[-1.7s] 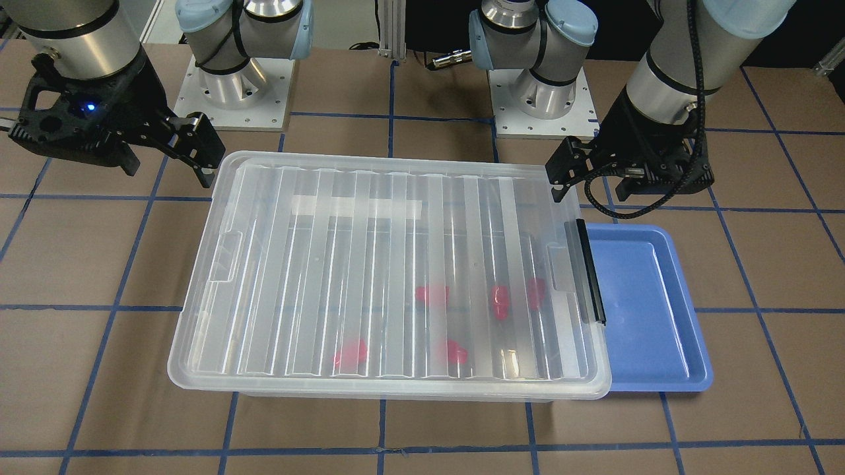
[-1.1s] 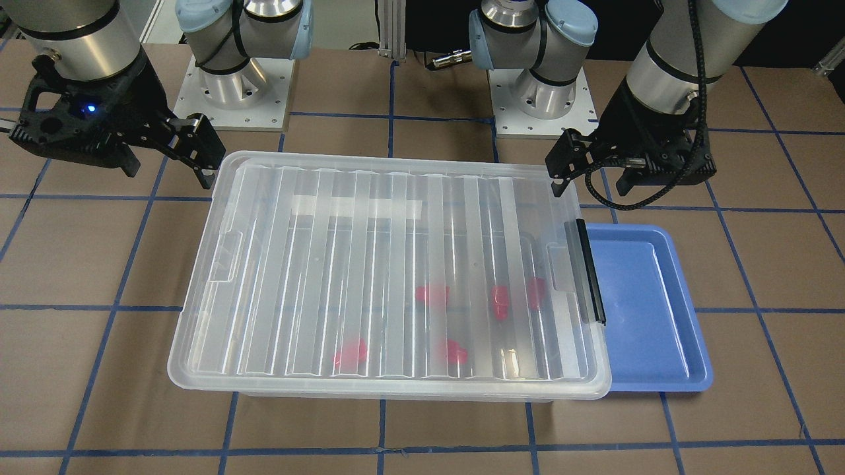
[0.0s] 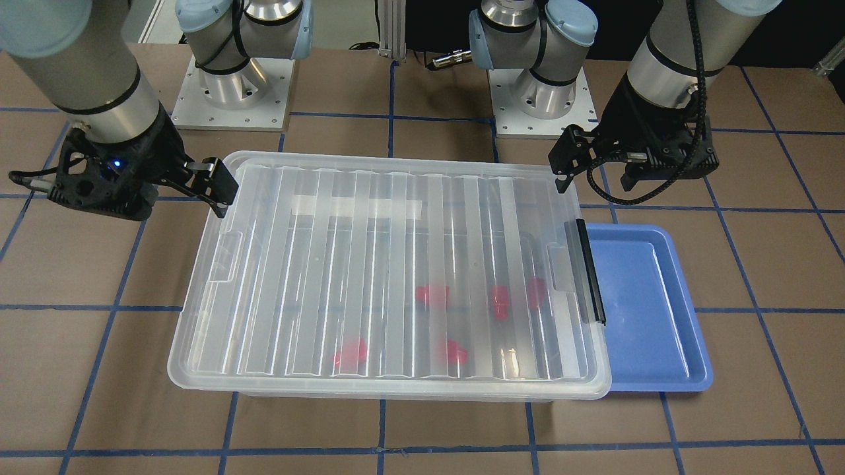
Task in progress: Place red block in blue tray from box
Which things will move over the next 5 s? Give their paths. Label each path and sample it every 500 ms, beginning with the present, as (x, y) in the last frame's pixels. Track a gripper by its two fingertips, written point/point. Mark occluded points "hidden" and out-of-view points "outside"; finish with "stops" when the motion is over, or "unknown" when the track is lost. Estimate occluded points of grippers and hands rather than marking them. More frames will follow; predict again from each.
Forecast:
clear plastic box lid: (392, 273) (392, 273) (392, 273) (392, 273) (377, 273) (354, 272) (330, 272) (303, 270) (276, 268) (254, 266) (234, 264)
robot's left gripper: (621, 188)/(562, 188) (625, 186)/(566, 188) (624, 186)/(566, 188) (625, 186)/(566, 188) (624, 186)/(565, 188) (624, 188)/(566, 189) (622, 195)/(564, 196) (618, 207)/(561, 208) (606, 213)/(549, 214) (586, 227)/(531, 226) (559, 239)/(515, 239)
robot's right gripper: (221, 209)/(157, 198) (233, 250)/(173, 242) (235, 261)/(176, 257) (224, 263)/(165, 261) (210, 263)/(150, 261) (185, 262)/(123, 260) (156, 261)/(93, 260) (128, 259)/(65, 259) (100, 255)/(36, 257) (77, 251)/(12, 254) (57, 247)/outside

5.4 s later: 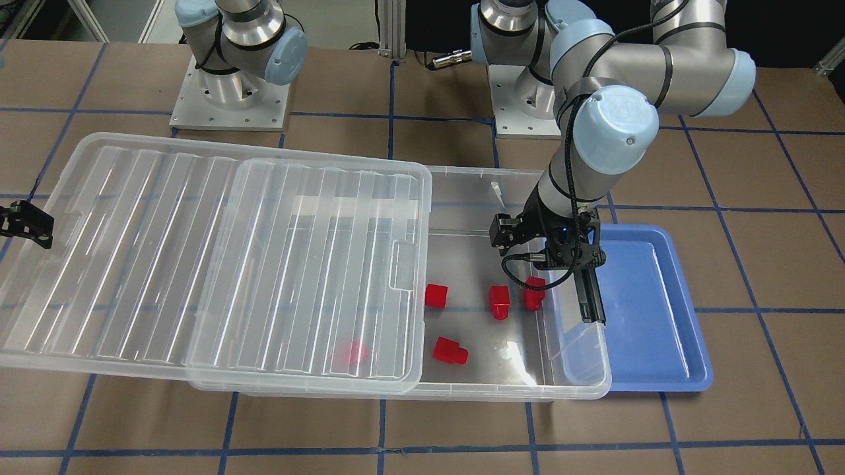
red block: (499, 302) (499, 302) (499, 302) (499, 302) (499, 302) (503, 303) (507, 304) (523, 297) (565, 272) (597, 268) (624, 273)
robot's left gripper: (544, 252)/(503, 253) (527, 261)/(490, 263) (519, 275)/(488, 276) (516, 284)/(485, 286) (514, 288)/(483, 290) (512, 293)/(483, 295) (504, 296)/(492, 297) (513, 289)/(500, 290) (550, 255)/(535, 257) (633, 244)/(619, 247) (662, 249)/(648, 251)
robot's right gripper: (47, 244)/outside (39, 244)/outside (17, 233)/outside (64, 202)/outside (179, 200)/(110, 191) (203, 198)/(136, 188) (206, 196)/(142, 184) stops

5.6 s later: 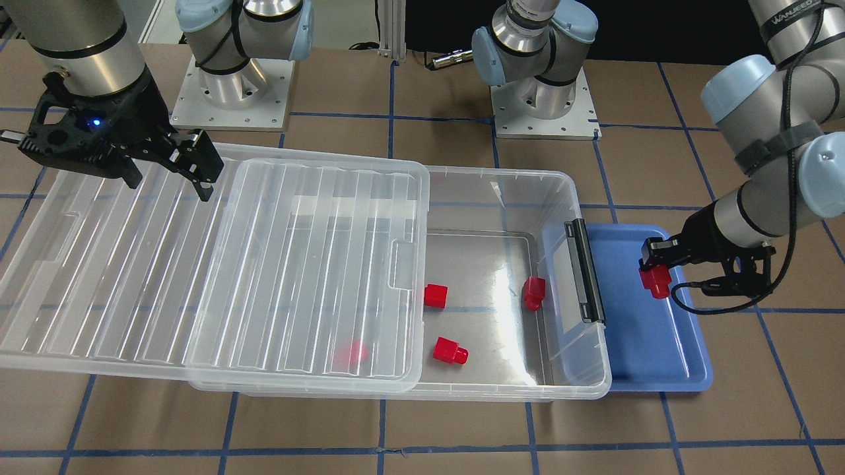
clear plastic box lid: (218, 263) (218, 263) (218, 263) (218, 263) (218, 263) (218, 263) (218, 263) (218, 263) (218, 263) (249, 267) (284, 270)
red block: (655, 280) (642, 290) (629, 300) stops
robot's left gripper: (647, 279)/(635, 279) (639, 292)/(628, 292) (634, 294)/(619, 294) (669, 293)/(626, 293) (695, 261)/(642, 262) (667, 208)/(608, 206) (643, 189)/(583, 185) (627, 182)/(568, 176) stops
robot's right gripper: (206, 196)/(141, 184) (206, 197)/(141, 185) (205, 197)/(140, 185) (176, 201)/(109, 192) (59, 201)/outside outside (2, 215)/outside (16, 220)/outside (39, 225)/outside (64, 232)/(11, 229) (97, 239)/(43, 238)

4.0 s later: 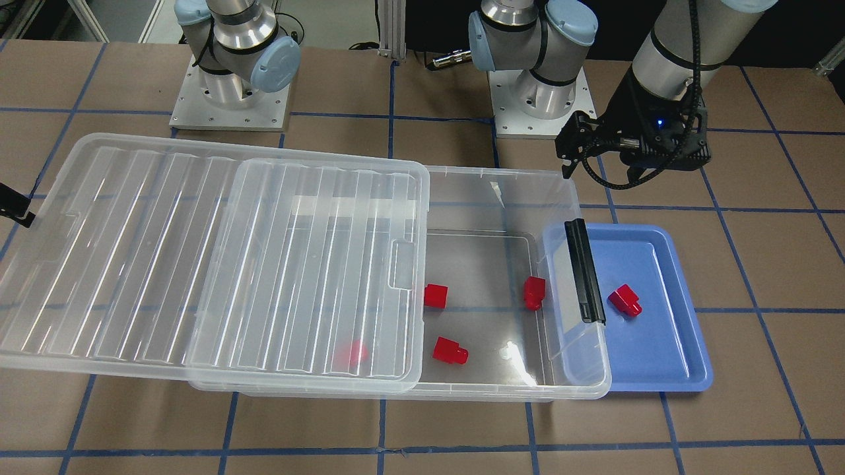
clear plastic box lid: (218, 263) (251, 267) (287, 270) (323, 271) (360, 273) (377, 273) (388, 273) stops
robot's right gripper: (41, 225)/outside (66, 232)/(13, 229) (99, 239)/(45, 238) (134, 245)/(81, 242) (171, 249)/(118, 243) (188, 252)/(134, 245) (167, 253)/(108, 246) (148, 206)/(83, 197) (215, 182)/(148, 172) (234, 180)/(168, 170) (235, 182)/(169, 172)

